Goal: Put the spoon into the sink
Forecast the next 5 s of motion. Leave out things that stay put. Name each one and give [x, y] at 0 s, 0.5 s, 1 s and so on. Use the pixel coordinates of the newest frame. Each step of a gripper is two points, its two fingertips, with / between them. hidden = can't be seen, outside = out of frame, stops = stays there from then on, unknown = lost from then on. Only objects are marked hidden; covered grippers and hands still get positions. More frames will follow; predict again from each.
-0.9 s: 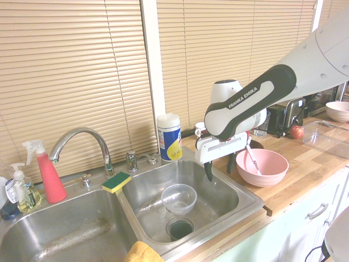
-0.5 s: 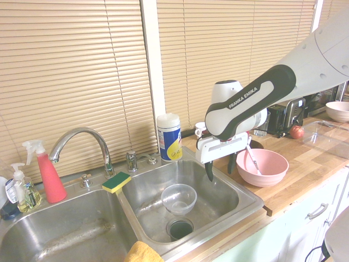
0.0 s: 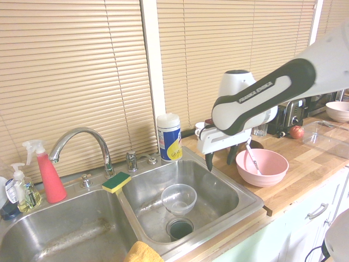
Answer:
robot gripper: [210, 171]/[228, 164] [211, 157]/[230, 153] [218, 142]/[237, 141] [226, 129]/[244, 131] [230, 130]/[249, 134] [233, 135]/[252, 140] [235, 141]/[254, 143] [238, 145]/[254, 146] [241, 144]/[253, 144] [244, 139]/[252, 140] [248, 135]/[252, 136]

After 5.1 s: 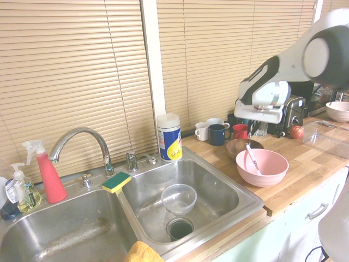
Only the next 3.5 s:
metal spoon: [249, 139] [248, 125] [227, 122] hidden hidden [196, 200] [196, 200] [186, 205]
robot gripper: [249, 134]/[251, 135] [248, 120]/[251, 121] [225, 116]/[229, 117] [208, 138]/[212, 138] [191, 159]/[194, 158] [187, 184]/[190, 183] [189, 194]/[192, 192] [180, 195]/[193, 187]

